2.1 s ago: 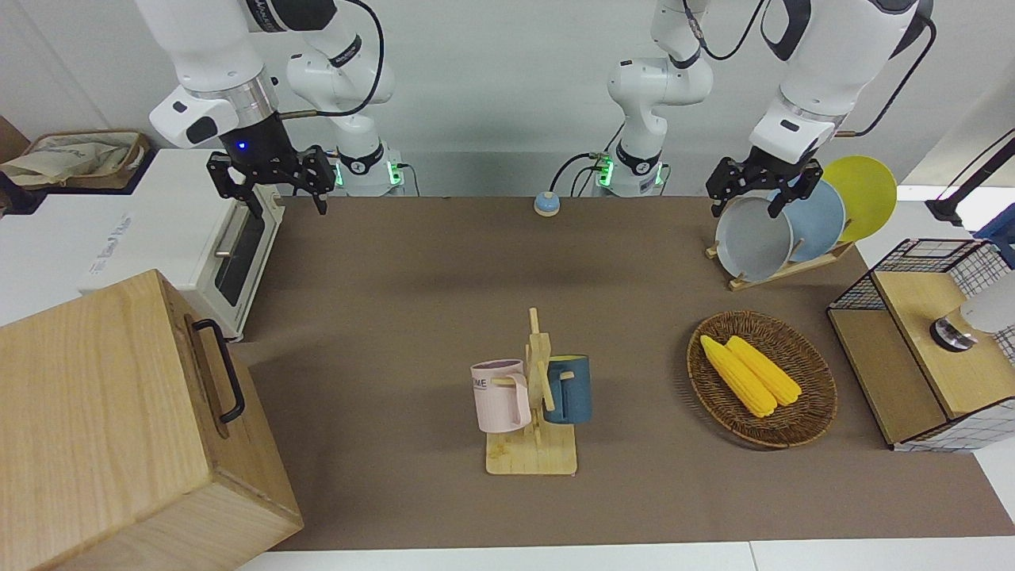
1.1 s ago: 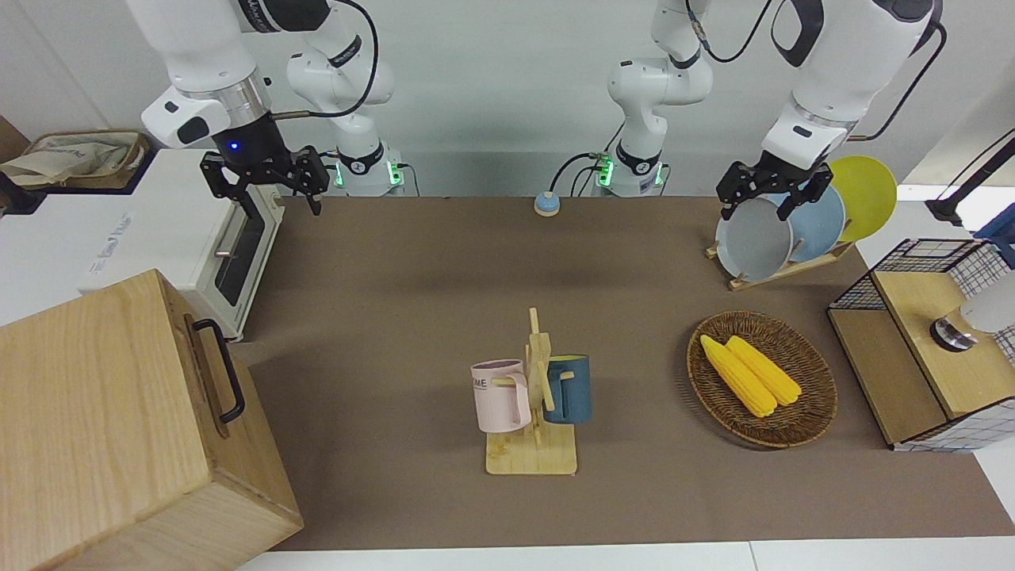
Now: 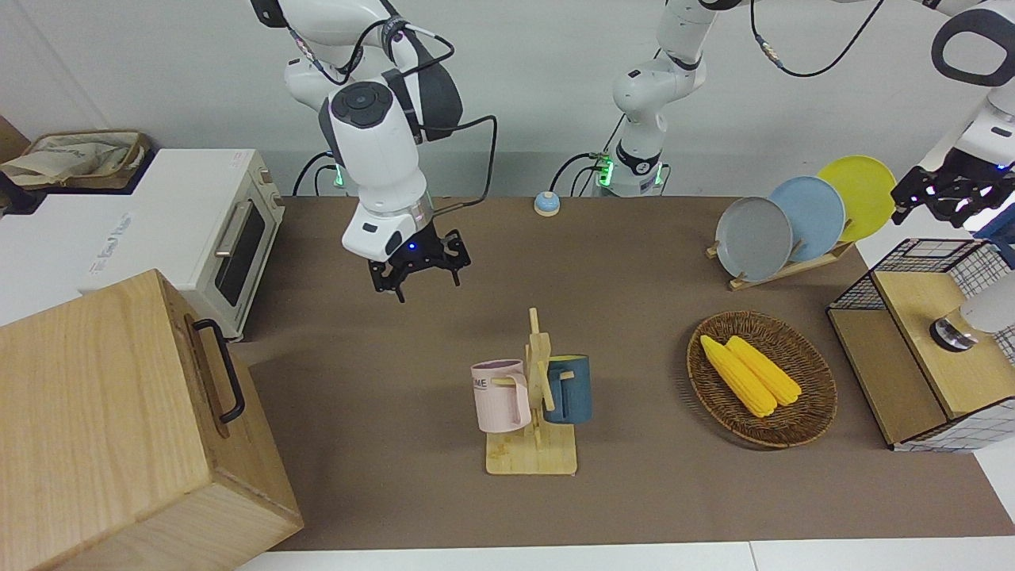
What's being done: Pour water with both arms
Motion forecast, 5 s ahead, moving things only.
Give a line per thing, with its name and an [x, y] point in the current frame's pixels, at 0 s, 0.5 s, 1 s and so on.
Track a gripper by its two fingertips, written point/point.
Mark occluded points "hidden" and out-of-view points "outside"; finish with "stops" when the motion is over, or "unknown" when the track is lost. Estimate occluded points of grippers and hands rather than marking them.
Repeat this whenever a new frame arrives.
pink mug: [501, 395] [501, 395] [501, 395] [501, 396] [501, 397] [499, 398] [493, 397] [482, 391] [468, 385] [434, 385] [396, 380]
white bottle with metal cap: [986, 309] [986, 309] [986, 309] [987, 310] [988, 311] [990, 311] [990, 311] [991, 312] [992, 311] [1000, 297] [1004, 282]
left gripper: [401, 303]/[458, 285] [425, 349]/[480, 330] [444, 379]/[490, 359] [456, 390]/[490, 370] [462, 393]/[481, 376] [467, 392]/[474, 381] [462, 392]/[469, 381] [451, 385]/[458, 375] [437, 379]/[443, 369] [402, 377]/[409, 368] [364, 373]/[373, 363]
right gripper: [896, 224]/[958, 225] [940, 245]/[999, 246] [962, 284]/[1013, 279] [968, 309]/[1013, 299] [966, 315]/[1013, 303] [967, 317]/[1010, 305] [971, 319]/[1009, 306] [973, 320]/[1010, 307] [975, 319]/[1011, 306] [986, 305]/[1013, 292] [991, 289]/[1013, 278]

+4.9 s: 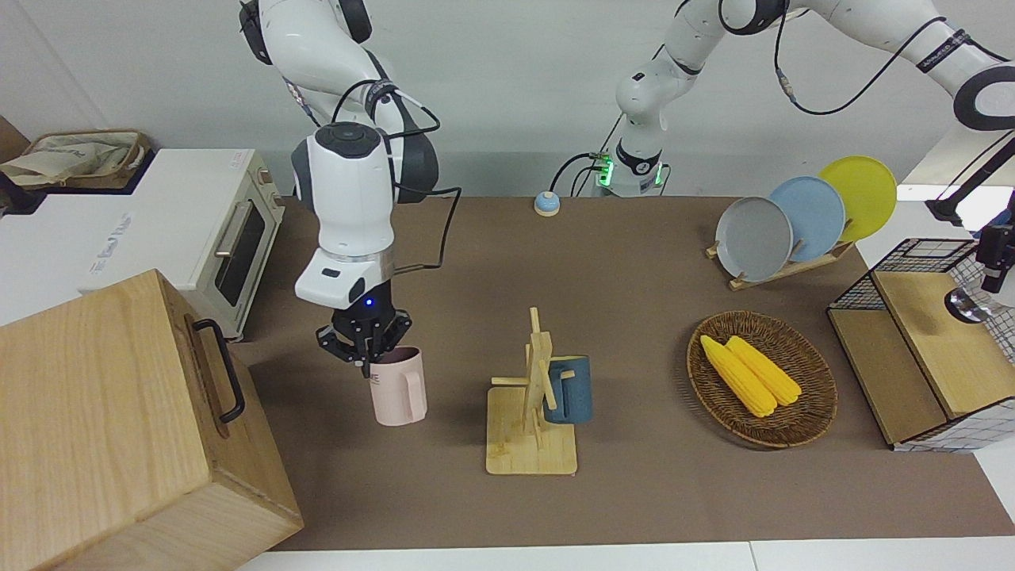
pink mug: [398, 385] [385, 347] [425, 314] [483, 299] [540, 284] [583, 276] [596, 280] [602, 288] stops
white bottle with metal cap: [1004, 285] [1005, 260] [998, 232] [948, 218] [898, 205] [853, 198] [820, 200] [802, 205] [799, 206] [790, 208] [763, 211]
left gripper: [366, 377]/[374, 368] [356, 342]/[366, 334] [398, 309]/[411, 303] [459, 292]/[471, 287] [521, 275]/[532, 272] [566, 265]/[577, 263] [578, 269]/[590, 268] [584, 277]/[596, 275] [581, 276]/[606, 278] [566, 262]/[609, 269] [530, 240]/[579, 249]
right gripper: [990, 292]/[1013, 281] [995, 268]/[1013, 257] [986, 238]/[1013, 228] [929, 228]/[960, 218] [871, 218]/[906, 208] [823, 212]/[859, 203] [792, 215]/[828, 206] [774, 218]/[810, 210] [770, 220]/[807, 212] [761, 221]/[798, 213] [735, 224]/[773, 216]

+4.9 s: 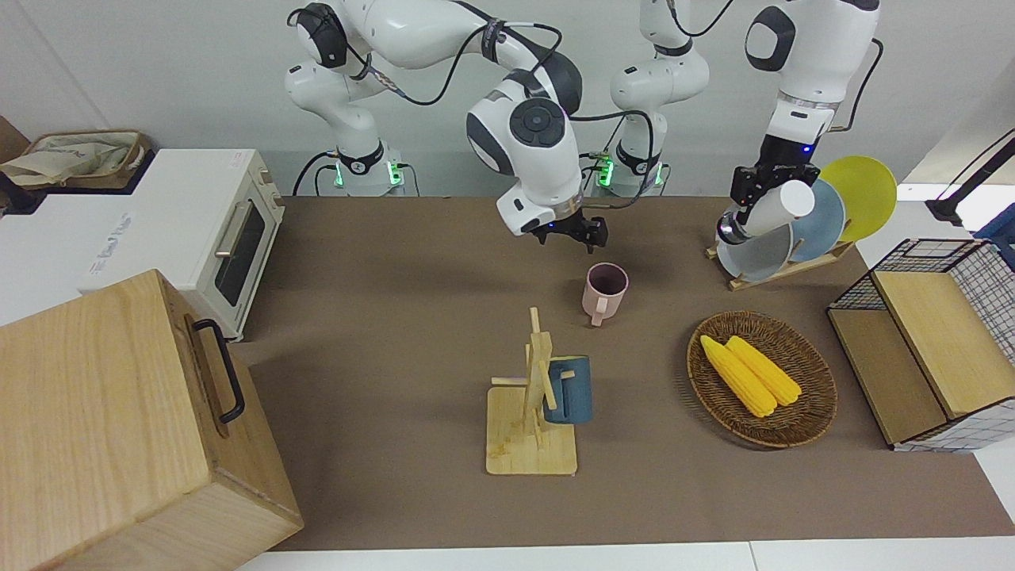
white bottle with metal cap: [769, 211] [725, 213] [682, 209] [649, 209] [631, 214] [625, 220] [621, 224] [618, 230] [617, 236] stops
left gripper: [542, 243]/[590, 252] [447, 229]/[502, 235] [351, 236]/[412, 235] [295, 236]/[359, 235] [267, 238]/[332, 236] [261, 237]/[326, 234] [262, 232]/[328, 228] stops
right gripper: [741, 224]/[779, 216] [697, 222]/[736, 216] [657, 214]/[697, 212] [626, 213]/[665, 211] [609, 216]/[649, 214] [602, 221]/[642, 220] [598, 226]/[639, 224] [594, 231]/[635, 230] stops

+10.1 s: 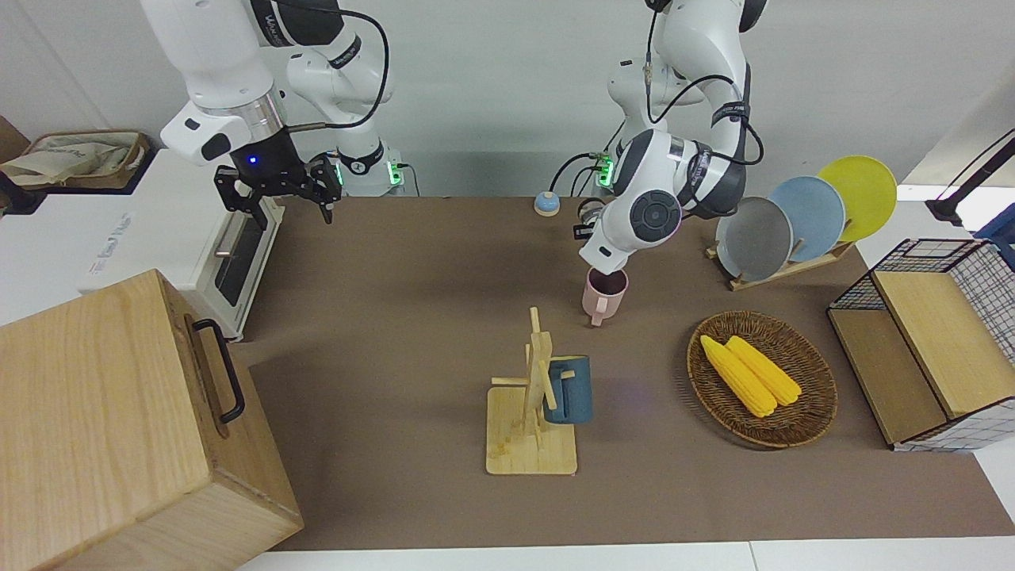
white bottle with metal cap: [606, 238] [606, 236] [610, 236] [611, 235] [611, 234] [612, 232] [616, 232] [618, 230] [623, 230] [663, 238] [710, 241]
right gripper: [584, 235]/[622, 235] [584, 233]/[622, 233] [588, 235]/[626, 233] [588, 232]/[626, 231] [588, 229]/[626, 229] [590, 227]/[630, 227] [594, 228]/[633, 227] [594, 231]/[634, 229] [598, 235]/[639, 233] [637, 248]/[676, 242] [683, 255]/[720, 246]

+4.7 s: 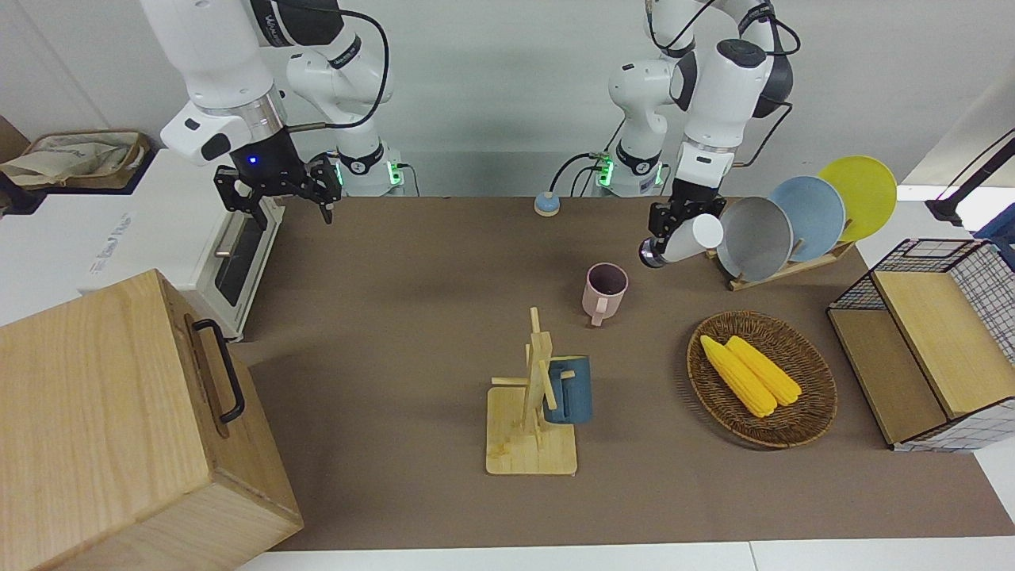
white bottle with metal cap: [685, 239] [731, 242] [764, 243] [802, 244] [910, 240] [971, 249] [988, 271] [989, 293] stops
right gripper: [658, 252]/[696, 244] [704, 257]/[741, 247] [737, 259]/[773, 248] [773, 260]/[810, 249] [877, 260]/[915, 247] [945, 265]/[984, 253] [971, 280]/[1010, 269] [967, 300]/[1008, 288] [965, 305]/[1008, 293] [967, 294]/[1013, 285] [960, 264]/[1013, 260]

